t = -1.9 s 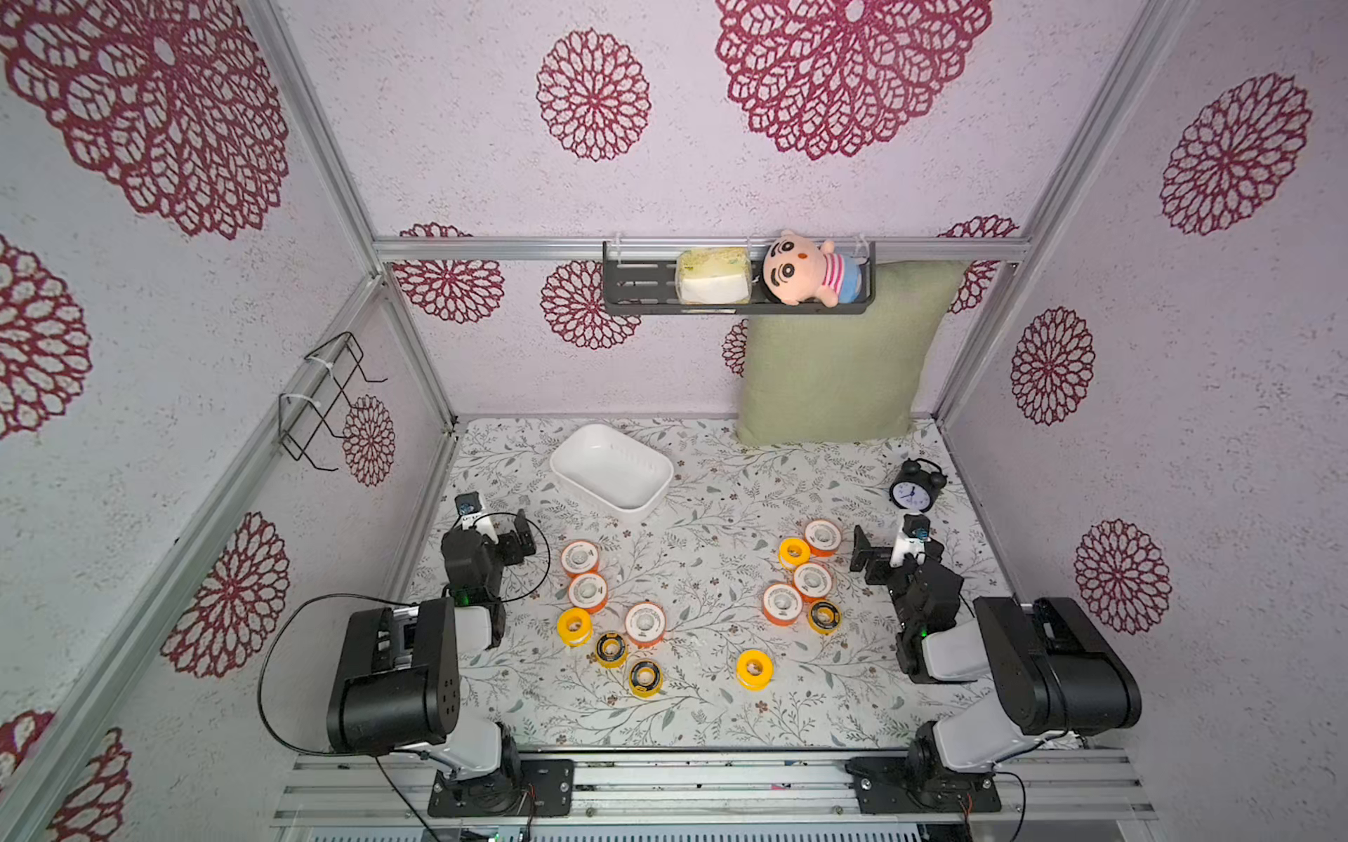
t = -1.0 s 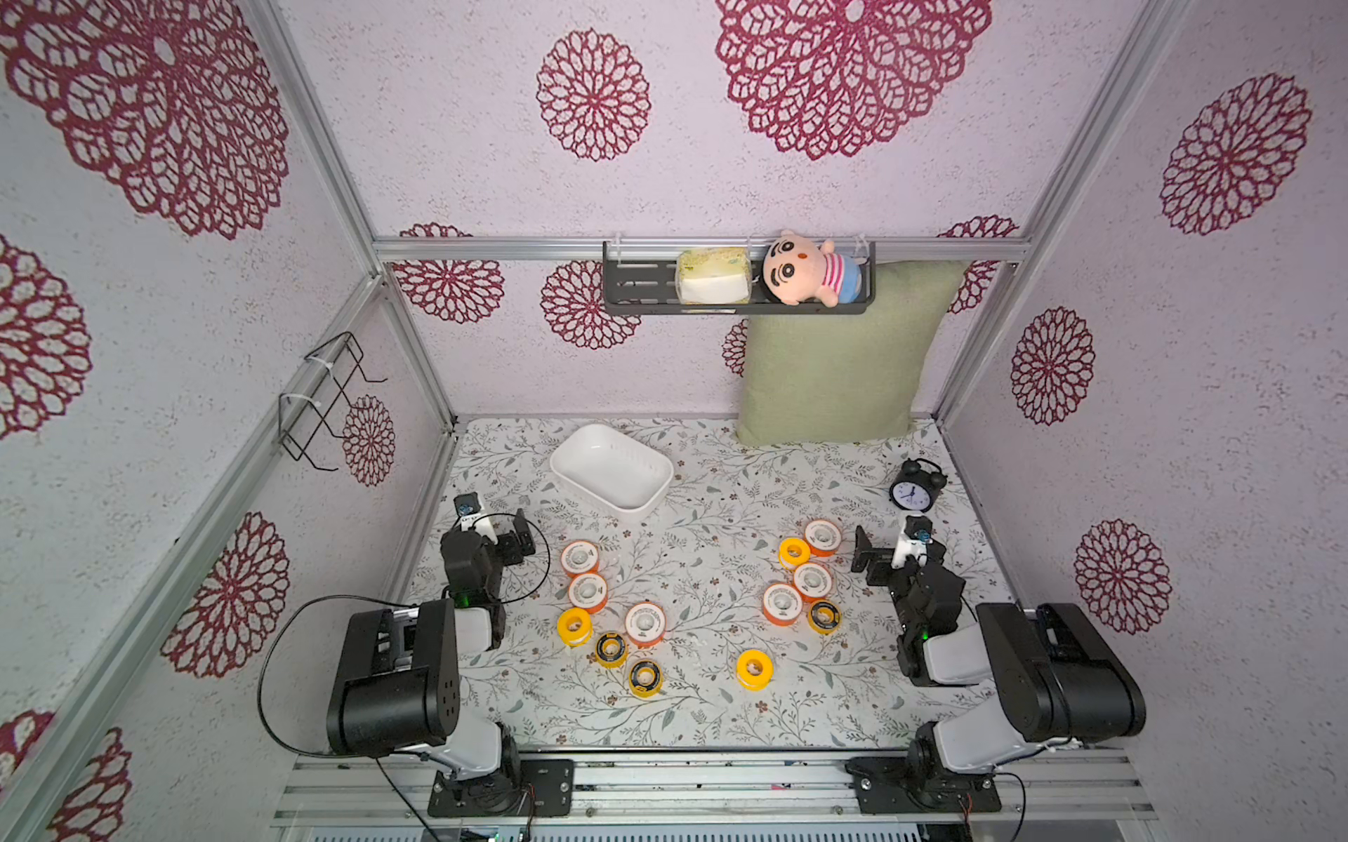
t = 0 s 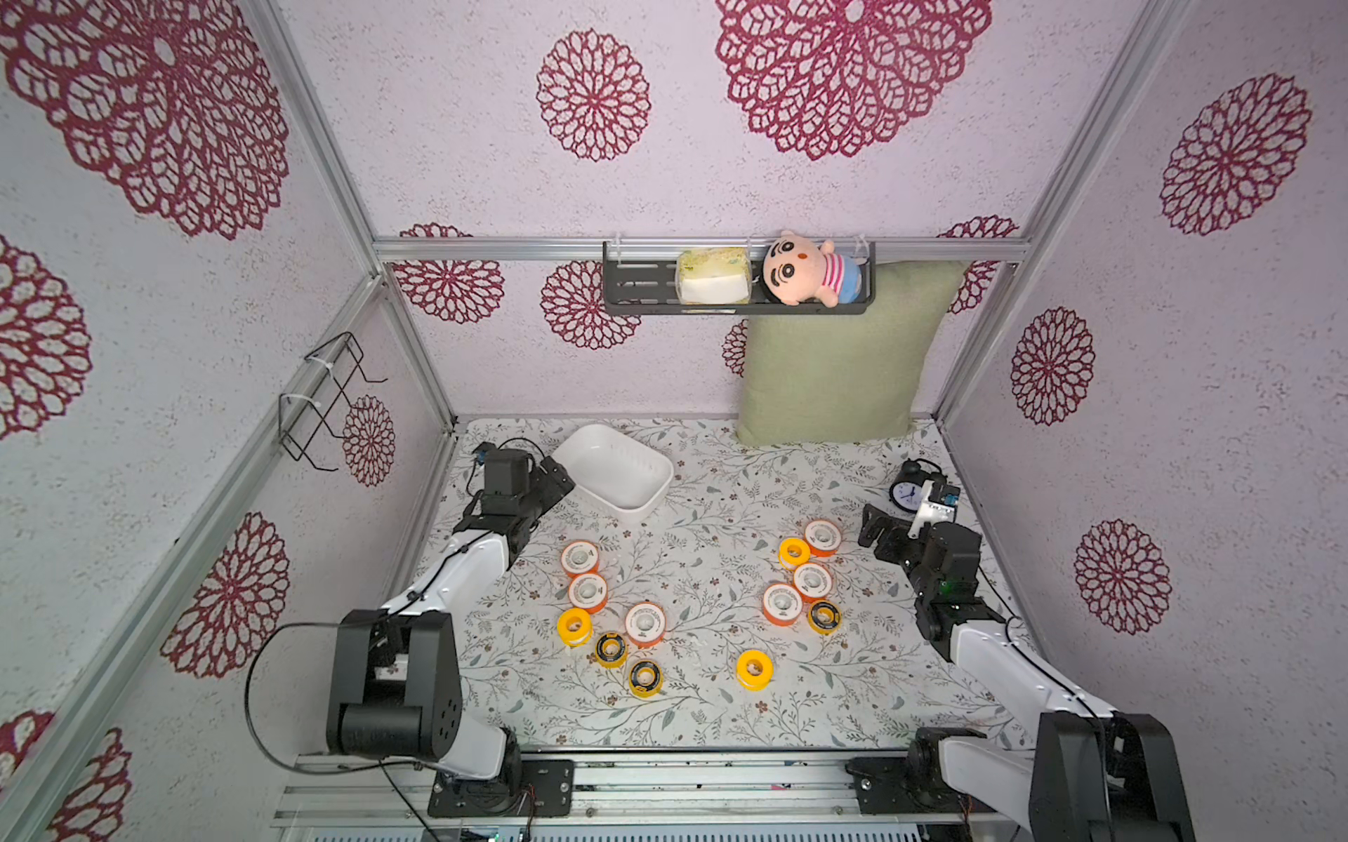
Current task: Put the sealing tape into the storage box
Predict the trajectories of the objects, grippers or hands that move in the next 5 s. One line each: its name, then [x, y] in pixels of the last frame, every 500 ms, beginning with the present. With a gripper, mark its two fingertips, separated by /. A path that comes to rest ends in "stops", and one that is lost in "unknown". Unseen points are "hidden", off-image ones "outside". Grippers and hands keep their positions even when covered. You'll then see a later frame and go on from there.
white storage box: [611, 469] [611, 469] [617, 470] [647, 476] [694, 505] [704, 531] [709, 540] stops
robot's left gripper: [526, 501]/[562, 469] [562, 490]/[593, 466] [572, 496]/[594, 480] [606, 487]/[614, 483] [654, 515]/[661, 514] [663, 539]/[668, 539] [667, 556]/[675, 555] [644, 535]/[671, 533] [608, 538]/[635, 534] stops
robot's right gripper: [866, 507]/[916, 521] [854, 519]/[902, 532] [855, 520]/[903, 533] [853, 520]/[901, 533] [837, 529]/[884, 537] [810, 531]/[857, 533] [793, 529]/[829, 528] [798, 528]/[822, 528] stops

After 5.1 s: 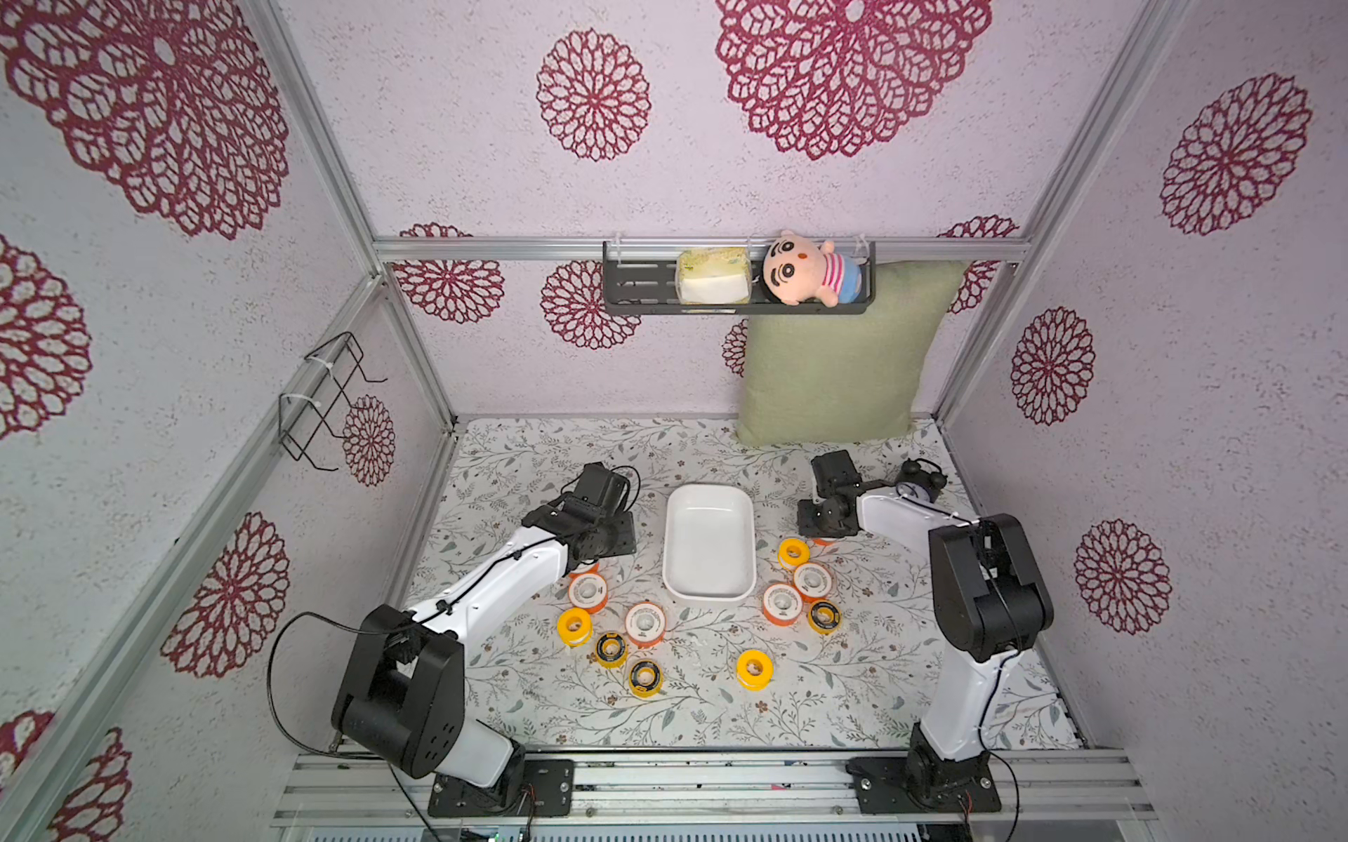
orange and white tape roll: [819, 526] [773, 505] [737, 488] hidden hidden [722, 520] stops
robot's left gripper: [601, 538]/[629, 534] [596, 539]/[624, 535] [594, 544]/[623, 539] [592, 545]/[620, 540] [592, 545]/[620, 540] [586, 547]/[616, 543] [540, 558]/[570, 548] [539, 568]/[569, 557] [551, 564]/[578, 555] [556, 568]/[578, 560] [555, 556]/[570, 551]
robot's right gripper: [807, 525]/[820, 525] [757, 506]/[768, 504] [723, 491]/[734, 487] [710, 515]/[721, 511] [712, 518]/[724, 513] [710, 517]/[729, 510] [772, 485]/[791, 485] [813, 505]/[833, 509] stops

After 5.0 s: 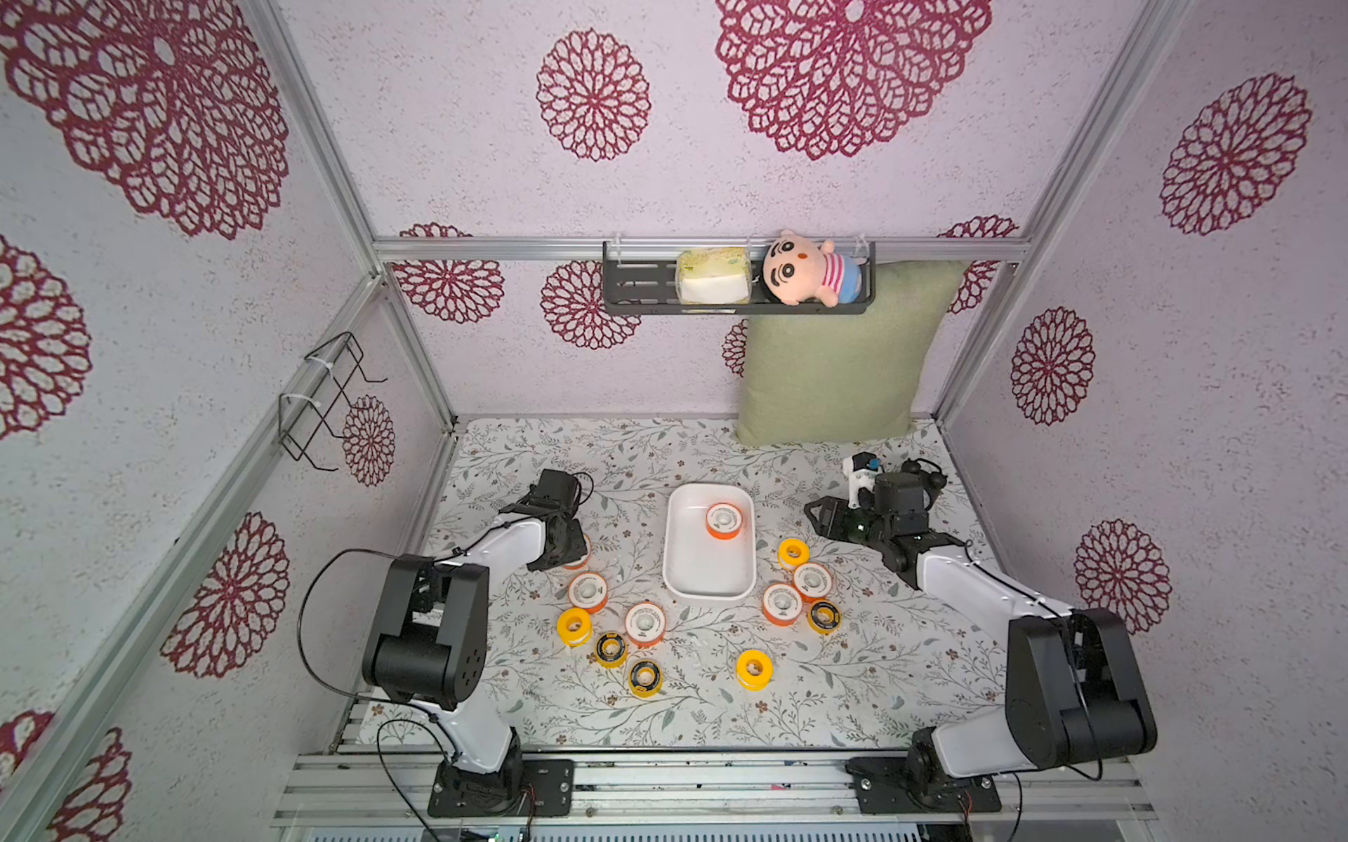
orange and white tape roll: [573, 552] [626, 521] [682, 524] [706, 541] [711, 550] [718, 552] stops
robot's left gripper: [555, 556]/[570, 551] [616, 509]/[631, 507] [672, 520]/[687, 520] [692, 540]/[706, 541] [696, 549]/[711, 550] [701, 547]/[719, 549] [707, 546]/[726, 547] [702, 545]/[725, 546] [684, 519]/[708, 519] [631, 515]/[657, 514] [618, 522]/[645, 520]
robot's right gripper: [804, 508]/[823, 512] [762, 528]/[779, 529] [749, 522]/[764, 523] [746, 519]/[760, 521] [745, 519]/[759, 520] [745, 522]/[759, 524] [746, 524]/[762, 525] [763, 504]/[784, 504] [783, 529]/[806, 528] [778, 568]/[801, 565] [781, 582]/[805, 579]

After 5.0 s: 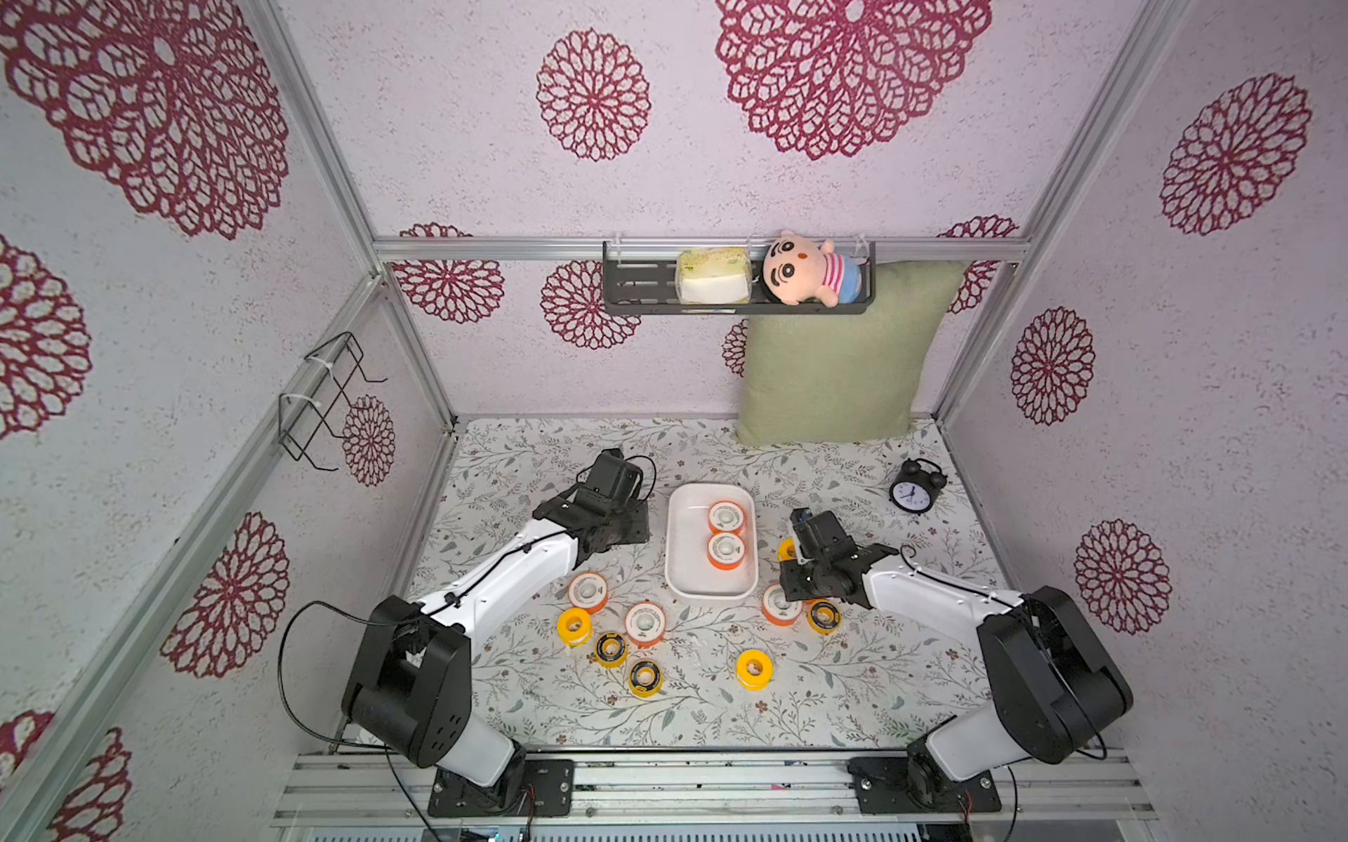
orange and white tape roll: [811, 581] [811, 581] [811, 581] [810, 582] [807, 583] hidden [768, 526] [718, 524] [697, 547] [699, 568] [707, 572]
robot's right gripper: [781, 582]/[805, 579] [786, 575]/[807, 573] [789, 579]/[809, 578] [791, 580]/[810, 580] [792, 578]/[808, 577] [791, 554]/[805, 554] [755, 523]/[767, 522] [707, 526]/[717, 524] [685, 552]/[696, 548] [688, 573]/[699, 569] [697, 581]/[709, 577]

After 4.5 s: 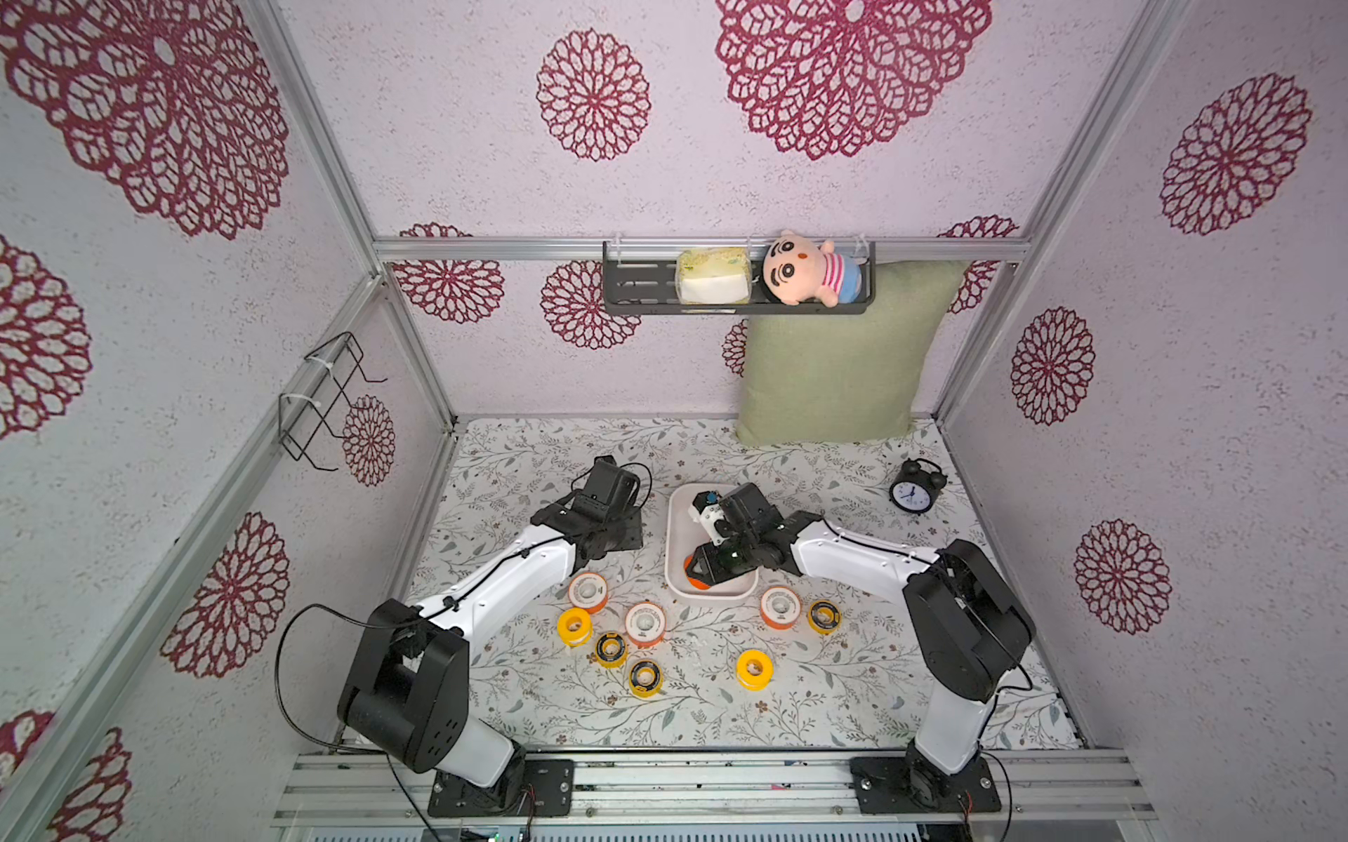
orange and white tape roll: [699, 568] [707, 572] [715, 575] [722, 579] stops
robot's left gripper: [608, 529]/[636, 526] [608, 529]/[636, 526] [608, 529]/[636, 527] [608, 529]/[636, 527] [607, 529]/[635, 526] [587, 533]/[619, 530] [571, 554]/[604, 548] [563, 599]/[596, 590] [588, 632]/[635, 623] [591, 649]/[632, 643] [592, 653]/[630, 649]
robot's right gripper: [688, 573]/[699, 569] [697, 581]/[709, 577] [706, 586]/[718, 581] [710, 585]/[725, 580] [709, 581]/[729, 574] [734, 533]/[756, 530] [783, 530]/[805, 532] stops

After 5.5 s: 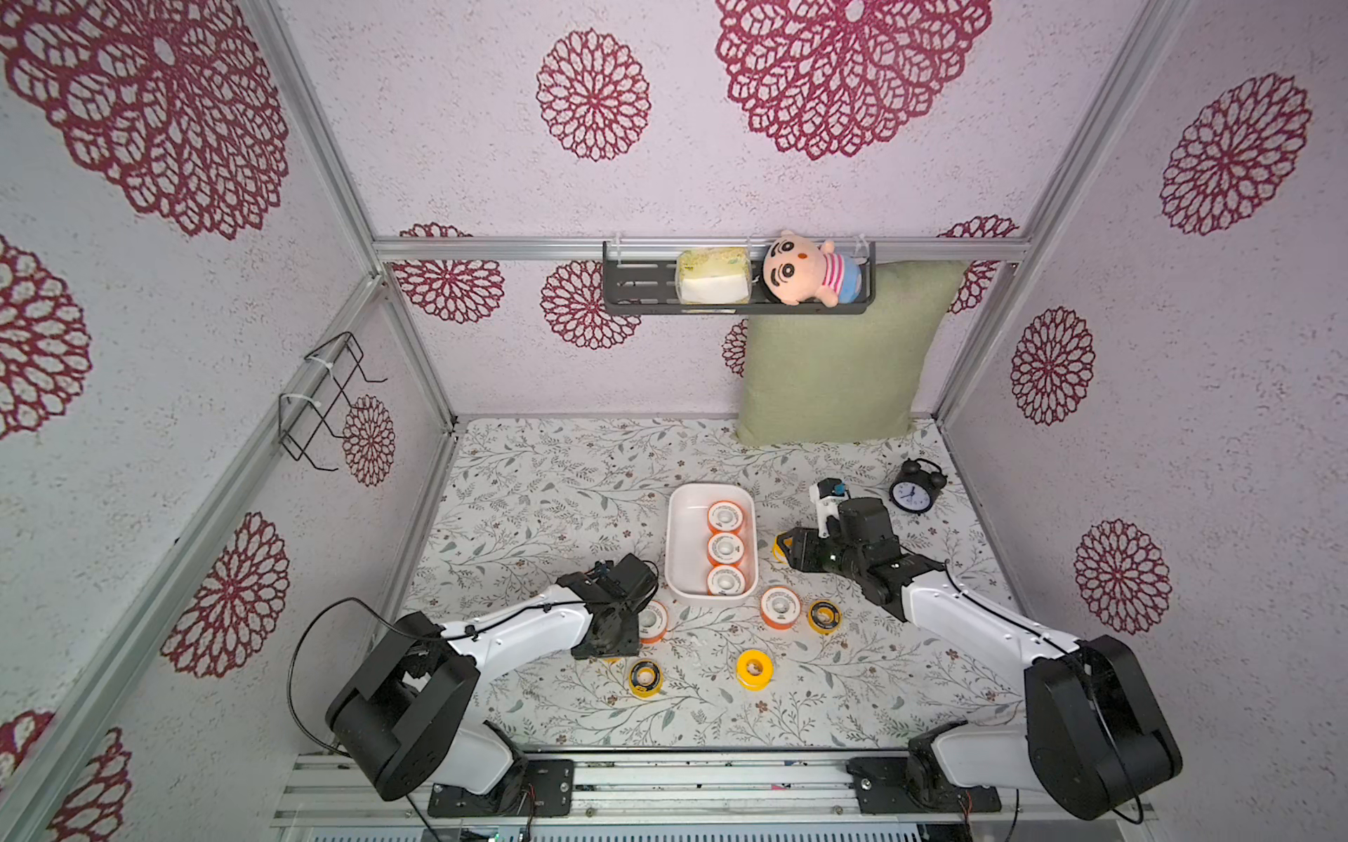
yellow and black tape roll: [609, 642] hidden hidden [682, 497] [688, 506] [691, 513] stops
robot's left gripper: [595, 646]/[628, 643] [593, 565]/[626, 561] [639, 498]/[670, 498] [669, 493]/[698, 496] [680, 503]/[708, 508] [679, 507]/[706, 513] [679, 510]/[707, 516] [678, 507]/[710, 515] [677, 508]/[707, 515] [642, 485]/[678, 487] [592, 511]/[630, 507]
robot's right gripper: [778, 540]/[800, 541] [753, 536]/[770, 536] [749, 520]/[763, 521] [749, 524]/[759, 525] [749, 524]/[758, 525] [749, 524]/[758, 525] [749, 524]/[758, 525] [749, 524]/[758, 525] [749, 524]/[760, 525] [774, 520]/[794, 521] [810, 578]/[835, 581]

